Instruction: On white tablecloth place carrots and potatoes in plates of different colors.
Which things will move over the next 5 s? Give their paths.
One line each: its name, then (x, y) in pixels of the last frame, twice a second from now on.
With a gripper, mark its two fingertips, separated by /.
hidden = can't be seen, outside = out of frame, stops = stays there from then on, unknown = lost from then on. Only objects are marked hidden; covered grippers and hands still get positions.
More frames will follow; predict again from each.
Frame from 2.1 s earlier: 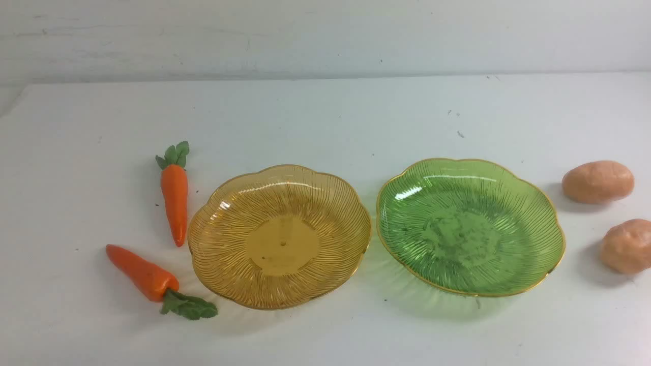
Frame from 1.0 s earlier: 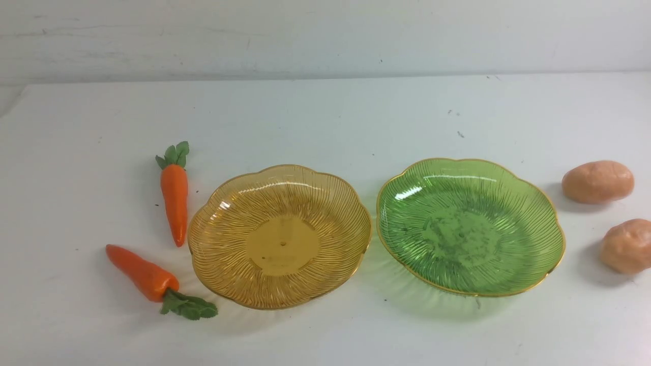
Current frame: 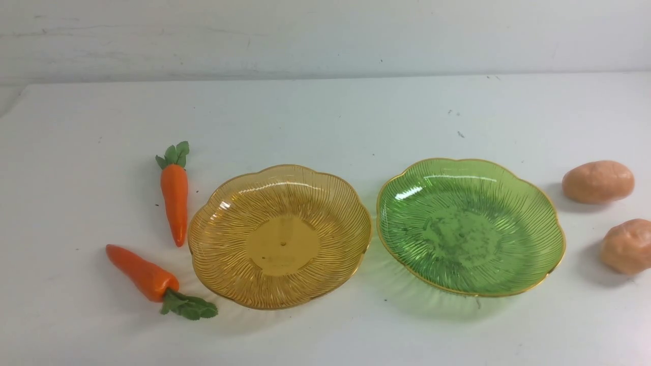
round brown potato: (630, 246) (630, 246) (630, 246) (630, 246) (632, 246) (642, 244) (573, 207) (509, 207) (514, 221) (489, 211) (493, 210)
oval brown potato: (598, 182) (598, 182) (598, 182) (598, 182) (598, 182) (598, 182) (598, 182) (598, 182) (598, 182) (598, 182) (597, 166)
robot's right gripper: outside outside outside outside (624, 219)/outside (618, 243)/outside (526, 164)/(570, 169) (480, 205)/(529, 201) (615, 156)/(618, 157) (591, 160)/(629, 182) (575, 181)/(605, 200)

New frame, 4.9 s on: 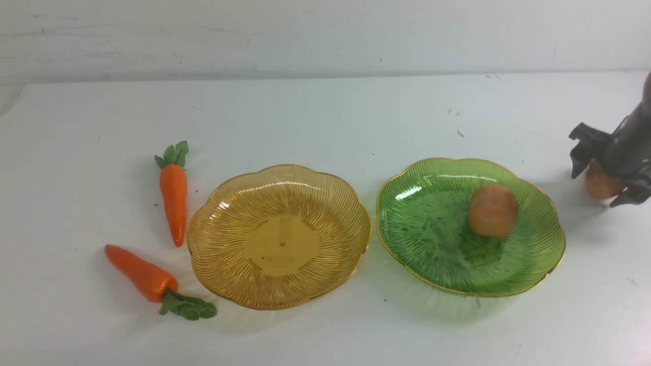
oval brown potato: (607, 176) (558, 128) (492, 197) (474, 254) (481, 245) stops
slender orange carrot: (174, 191) (174, 191) (174, 191) (174, 191) (174, 191) (174, 191) (174, 191) (174, 191) (175, 180) (226, 171) (293, 202)
robot's left gripper: outside outside outside outside outside (112, 280)/(112, 280) (144, 213)/(149, 213) (165, 185)/(189, 186) (154, 209)/(186, 212) (181, 106)/(198, 107) (301, 224)/(321, 230)
robot's right gripper: (570, 180)/(606, 207) (551, 119)/(590, 128) (469, 236)/(505, 226) (482, 255)/(535, 234) (587, 302)/(588, 301) (593, 297)/(593, 297) (595, 296)/(595, 296) (592, 289)/(592, 289) (590, 285)/(590, 285) (590, 285)/(590, 285) (583, 286)/(583, 286)

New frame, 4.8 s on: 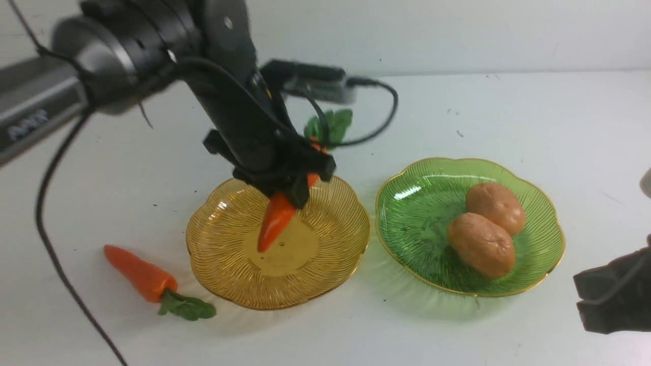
slender orange carrot: (299, 183) (285, 230) (264, 230) stops
thick orange carrot: (159, 284) (159, 284) (159, 284) (159, 284) (186, 267) (231, 239) (259, 232) (276, 239) (286, 243) stops
robot's left gripper: (285, 192)/(301, 196) (281, 218)/(320, 230) (160, 186)/(160, 186) (119, 274)/(146, 259) (130, 298)/(174, 268) (156, 258)/(179, 252) (278, 210)/(312, 211) (296, 183)/(297, 183) (295, 181)/(295, 181) (210, 149)/(210, 149) (111, 180)/(111, 180)
robot's right gripper: (584, 286)/(584, 286) (583, 287)/(583, 287) (583, 292)/(583, 292) (582, 295)/(582, 295) (583, 298)/(583, 298) (582, 297)/(582, 297) (612, 284)/(612, 284) outside outside outside outside

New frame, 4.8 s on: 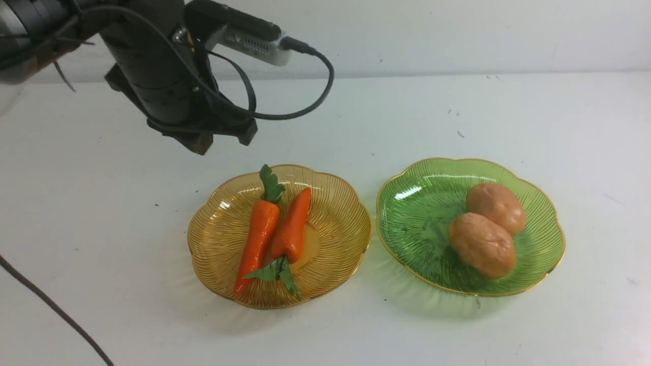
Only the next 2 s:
robot's left gripper: (171, 133)/(171, 133) (125, 309)/(125, 309) (117, 328)/(117, 328) (34, 365)/(34, 365) outside

